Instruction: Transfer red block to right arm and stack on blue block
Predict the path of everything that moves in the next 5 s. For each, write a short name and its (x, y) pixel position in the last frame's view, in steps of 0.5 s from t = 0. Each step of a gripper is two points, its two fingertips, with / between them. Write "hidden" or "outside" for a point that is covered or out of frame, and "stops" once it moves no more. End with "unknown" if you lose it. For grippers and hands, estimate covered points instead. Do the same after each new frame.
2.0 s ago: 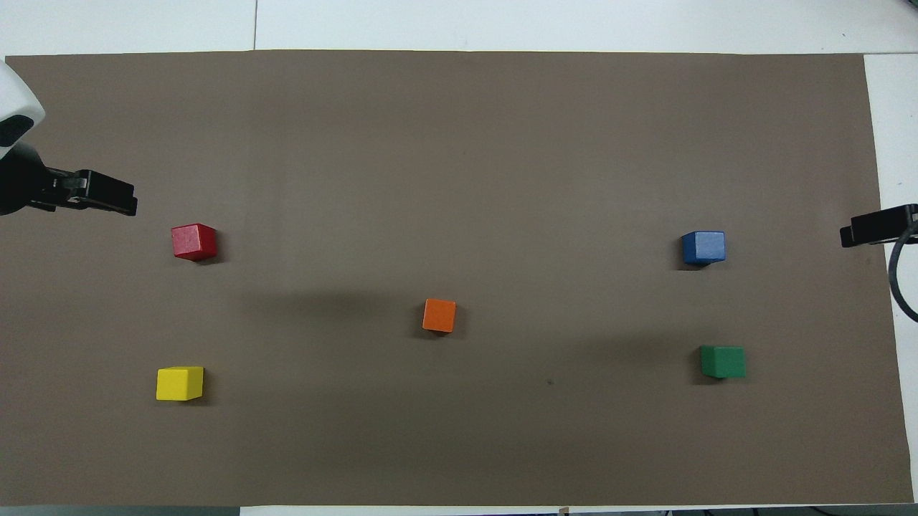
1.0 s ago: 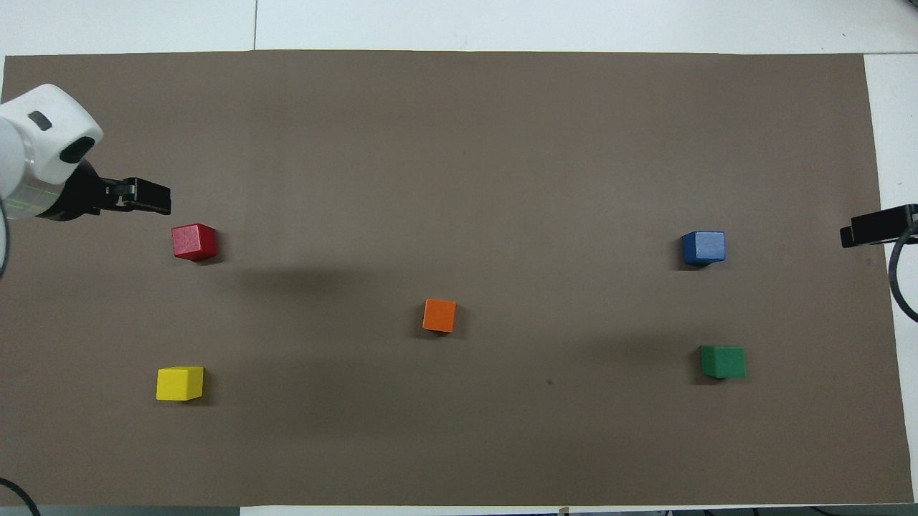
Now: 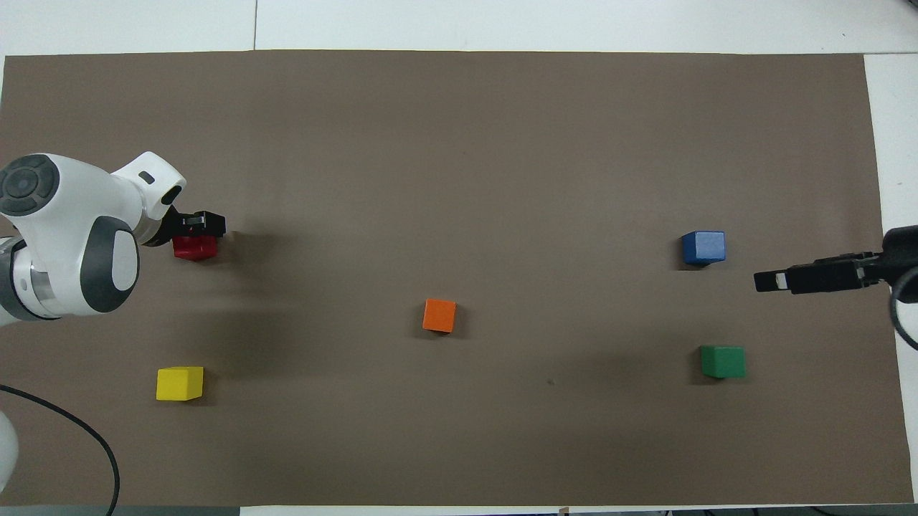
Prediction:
red block: (195, 242) (196, 244) (278, 241) (403, 258) (509, 288) (525, 316) (526, 327) (524, 329) (533, 322) (559, 298) (633, 297)
robot's left gripper: (217, 228)/(166, 233) (212, 230)/(183, 238) (280, 210)/(253, 237) (409, 238)/(399, 281) (505, 263)/(508, 306) (523, 295)/(526, 339) (522, 306)/(526, 348) (521, 307)/(525, 349) (490, 300)/(494, 379) (354, 249)/(342, 323) (195, 257)/(140, 297)
robot's right gripper: (792, 273)/(756, 281) (744, 293)/(744, 302) (674, 301)/(702, 309) (597, 314)/(643, 325) (538, 324)/(592, 335) (510, 334)/(569, 338) (495, 340)/(556, 343) (501, 342)/(538, 343) (510, 337)/(547, 337) (531, 313)/(566, 308) (611, 308)/(634, 302)

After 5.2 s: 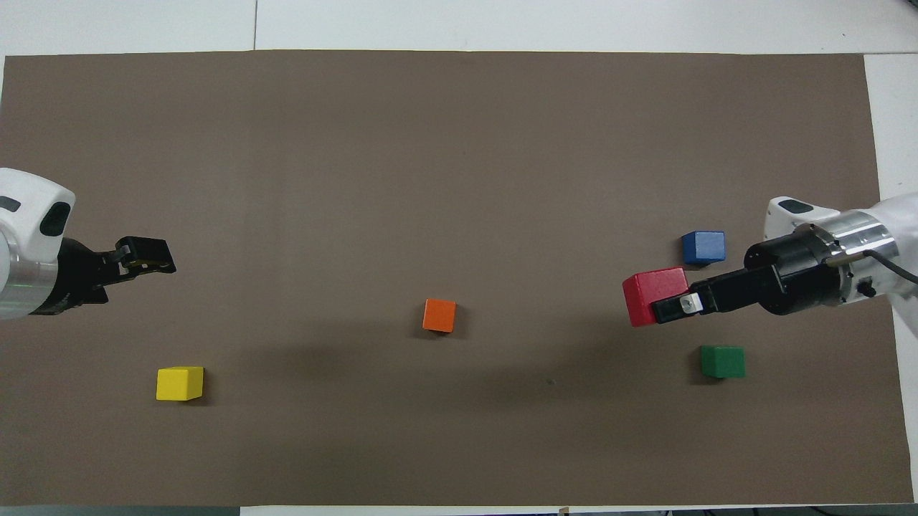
red block: (656, 297) (737, 293) (761, 249) (742, 242) (722, 241) stops
robot's left gripper: (165, 264)/(101, 292) (137, 213)/(62, 224) (159, 226)/(85, 232) (171, 240)/(96, 241) (167, 236)/(92, 237) (162, 226)/(87, 228) (156, 223)/(82, 227) (148, 219)/(72, 223) (153, 219)/(78, 223) stops
robot's right gripper: (638, 316)/(652, 314) (738, 305)/(720, 312) (772, 258)/(737, 264) (757, 252)/(724, 256) (737, 248)/(704, 250) (731, 248)/(699, 250) (731, 247)/(699, 247) (742, 247)/(691, 246) (769, 231)/(711, 233) (846, 218)/(774, 225) (899, 250)/(819, 257)

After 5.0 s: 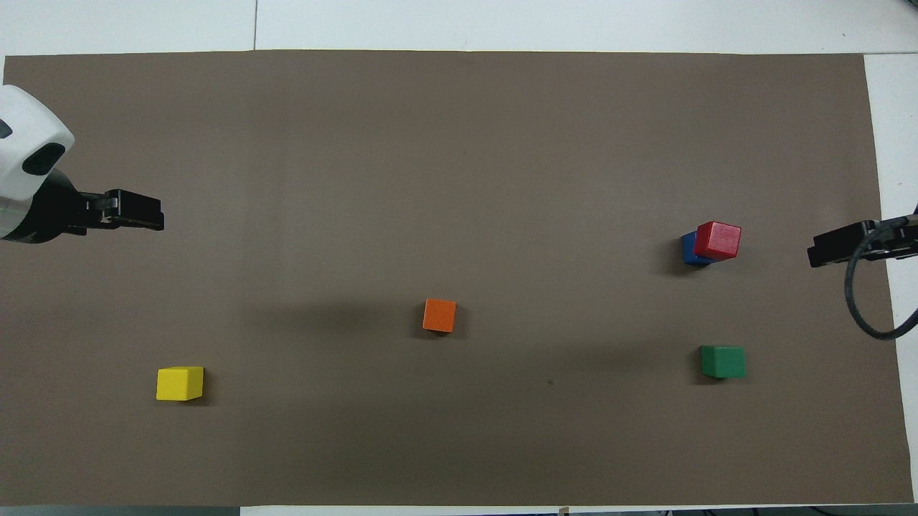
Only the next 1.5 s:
robot's right gripper: (896, 249)/(817, 257) (912, 251)/(833, 256) (915, 251)/(836, 255) outside/(841, 255)

